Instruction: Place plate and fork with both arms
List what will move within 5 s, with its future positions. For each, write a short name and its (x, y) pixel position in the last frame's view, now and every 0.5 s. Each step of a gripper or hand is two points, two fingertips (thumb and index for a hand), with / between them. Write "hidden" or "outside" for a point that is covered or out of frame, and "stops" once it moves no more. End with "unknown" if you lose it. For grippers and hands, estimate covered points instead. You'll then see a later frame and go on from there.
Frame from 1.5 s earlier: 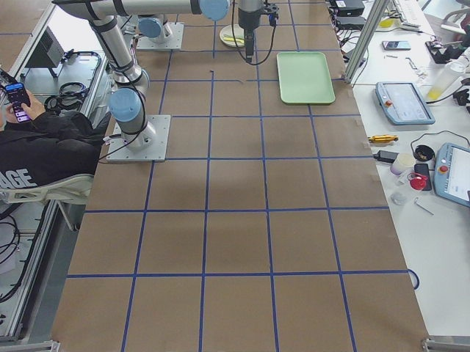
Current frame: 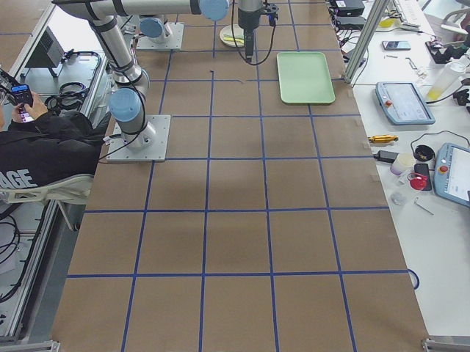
white plate: (238, 36) (238, 36) (238, 36) (239, 35) (246, 34) (258, 30) (281, 38) (299, 54) (309, 68) (309, 73) (309, 73)
yellow fork: (236, 40) (236, 40) (237, 40) (238, 40) (244, 38) (257, 34) (281, 43) (299, 59) (308, 73) (308, 78) (308, 78)
pale green spoon: (238, 34) (238, 34) (238, 34) (239, 34) (246, 33) (259, 29) (282, 37) (300, 54) (310, 67) (310, 73) (310, 73)
robot's left gripper: outside (246, 0)/(248, 9) (239, 17)/(241, 25) (237, 24)/(238, 28) (239, 25)/(239, 26) (253, 19)/(253, 19) (277, 27)/(277, 28) (298, 46)/(298, 46) (304, 59)/(304, 59) stops

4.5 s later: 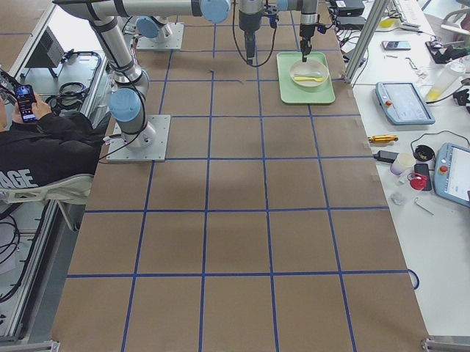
robot's left gripper: (303, 61)/(304, 62) (302, 60)/(305, 62) (293, 39)/(297, 47) (277, 8)/(280, 17) outside outside outside/(258, 0) stops
robot's right gripper: (249, 50)/(250, 64) (252, 51)/(253, 65) (253, 50)/(254, 64) (253, 47)/(254, 62) (253, 48)/(254, 62) (259, 50)/(260, 64) (273, 48)/(276, 61) (295, 56)/(299, 68) (302, 69)/(305, 80) (305, 71)/(307, 82) (304, 74)/(306, 81)

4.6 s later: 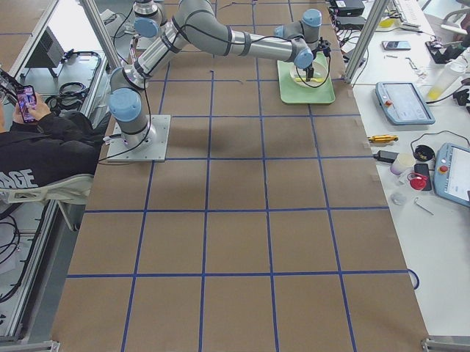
smartphone: (28, 104) (28, 105) (29, 105) (35, 101) (42, 98) (51, 95) (63, 90) (67, 79) (68, 71) stops
hand on the left: (18, 103)/(19, 101) (18, 103)/(19, 101) (19, 103)/(20, 101) (23, 101)/(22, 94) (28, 98)/(24, 87) (31, 97)/(26, 82) outside outside outside outside outside
hand on the right: (29, 109)/(37, 93) (29, 109)/(37, 94) (30, 109)/(38, 94) (38, 109)/(46, 94) (46, 109)/(53, 94) (57, 107)/(63, 94) (69, 98)/(72, 88) (70, 84)/(74, 77) (70, 75)/(74, 69) (66, 73)/(70, 68) (65, 73)/(69, 68)
robot's right gripper: (305, 71)/(307, 81) (304, 75)/(306, 82) (304, 77)/(306, 84) (305, 77)/(307, 83) (305, 76)/(307, 83) (305, 77)/(307, 83) (306, 77)/(308, 83) stops

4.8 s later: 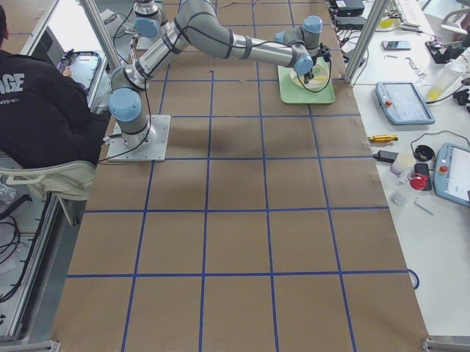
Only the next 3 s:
yellow fork: (310, 79) (311, 85) (311, 91) (312, 97) stops
hand on the right: (65, 73)/(68, 67) (66, 74)/(69, 69) (67, 75)/(70, 70) (68, 76)/(71, 71) (64, 80)/(68, 75) (61, 84)/(65, 79) (59, 87)/(63, 82)
robot's right gripper: (306, 82)/(306, 83) (311, 84)/(312, 85) (309, 96)/(309, 97) (305, 91)/(307, 97) (294, 75)/(297, 87) (268, 53)/(271, 66) (257, 44)/(259, 57)

